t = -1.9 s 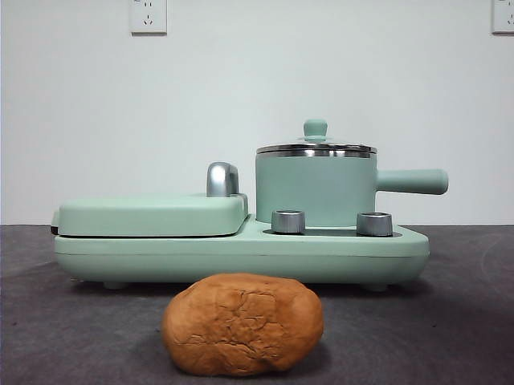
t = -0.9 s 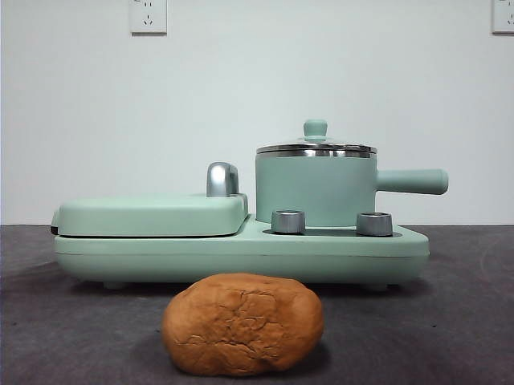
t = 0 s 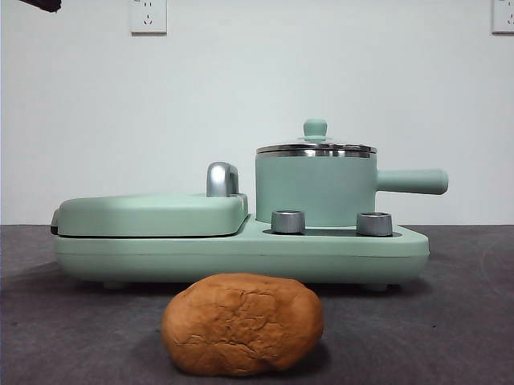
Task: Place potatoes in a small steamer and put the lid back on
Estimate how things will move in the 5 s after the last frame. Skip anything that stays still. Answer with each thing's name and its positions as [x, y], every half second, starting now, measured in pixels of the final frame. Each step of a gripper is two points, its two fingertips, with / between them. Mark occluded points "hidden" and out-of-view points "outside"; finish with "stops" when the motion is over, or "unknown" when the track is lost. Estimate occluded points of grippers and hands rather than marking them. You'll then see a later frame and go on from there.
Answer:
glass lid with green knob: [316, 144] [316, 144] [316, 144] [316, 144] [316, 144] [316, 144] [316, 144] [316, 144] [316, 144] [314, 142] [303, 87]
left gripper: [55, 11]/[60, 7] [56, 13]/[64, 2] [89, 9]/[103, 6] [170, 41]/[194, 35] [234, 74]/[261, 66] [279, 94]/[306, 88] [305, 113]/[333, 108] [313, 131]/[340, 126] [321, 135]/[334, 131] [321, 134]/[331, 130] [310, 76]/[320, 71]

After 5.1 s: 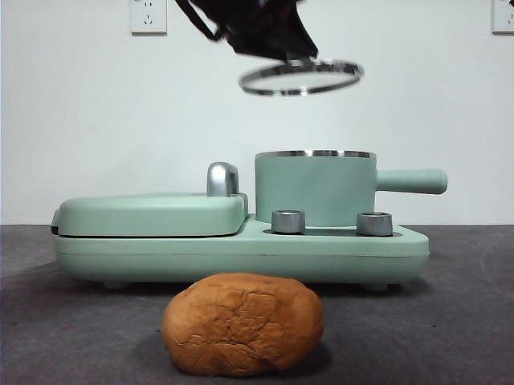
glass lid with green knob: [300, 72] [247, 52] [200, 38] [138, 29] [83, 19] [76, 21] stops
brown potato: [243, 324] [243, 324] [243, 324] [243, 324] [243, 324] [243, 324] [249, 324] [297, 124] [319, 76] [314, 118] [307, 153]
left gripper: [307, 61]/[317, 55] [253, 33]/[265, 27] [207, 18]/[219, 12] [146, 8]/[158, 3] [92, 0]/[104, 0] [84, 0]/[96, 0] stops
right gripper: [510, 2]/[512, 6] [502, 0]/[509, 6] [445, 25]/[457, 39] [362, 100]/[371, 112] [279, 206]/[286, 205] [240, 309]/[277, 288] [258, 327]/[298, 301] [291, 112]/[346, 104] [309, 65]/[356, 63] [305, 113]/[339, 107] [301, 155]/[327, 150]

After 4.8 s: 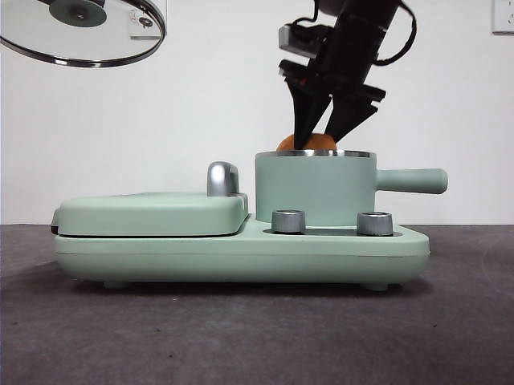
glass lid with green knob: [76, 21] [76, 21] [83, 14] [97, 10] [146, 28] [219, 57] [278, 86] [309, 104] [314, 124] [315, 137] [315, 141]
left gripper: [84, 0]/[96, 0] [84, 0]/[96, 0] outside outside [154, 9]/[167, 7] [225, 39]/[237, 32] [284, 71]/[296, 66] [316, 94]/[326, 88] [320, 114]/[331, 109] [322, 129]/[332, 124] [320, 132]/[332, 128]
right gripper: [298, 148]/[328, 143] [306, 165]/[325, 160] [331, 96]/[357, 99] [370, 38]/[404, 50] [453, 20]/[489, 35] [489, 19]/[512, 33] [498, 26]/[512, 41] stops

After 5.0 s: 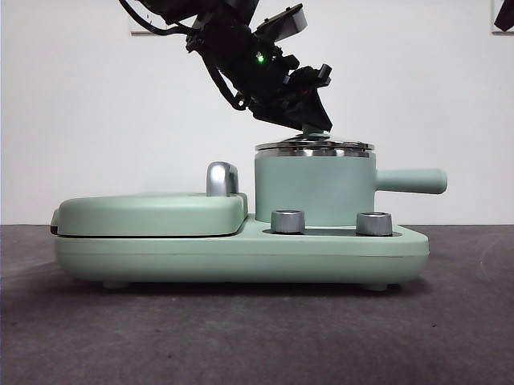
left gripper: [320, 132]/[332, 128] [320, 136]/[332, 132] [314, 137]/[336, 134] [287, 123]/[316, 114] [234, 101]/[262, 80] [186, 91]/[216, 69] [121, 83]/[156, 60] [33, 82]/[74, 57] [0, 67]/[18, 41] outside outside
right gripper: [499, 27]/[512, 42] [499, 27]/[512, 42] [499, 27]/[512, 42] [495, 24]/[512, 39] [489, 20]/[512, 34] [489, 20]/[512, 34] [488, 19]/[512, 33] [484, 15]/[512, 29] [489, 17]/[512, 28] [494, 17]/[506, 26] [493, 16]/[504, 24]

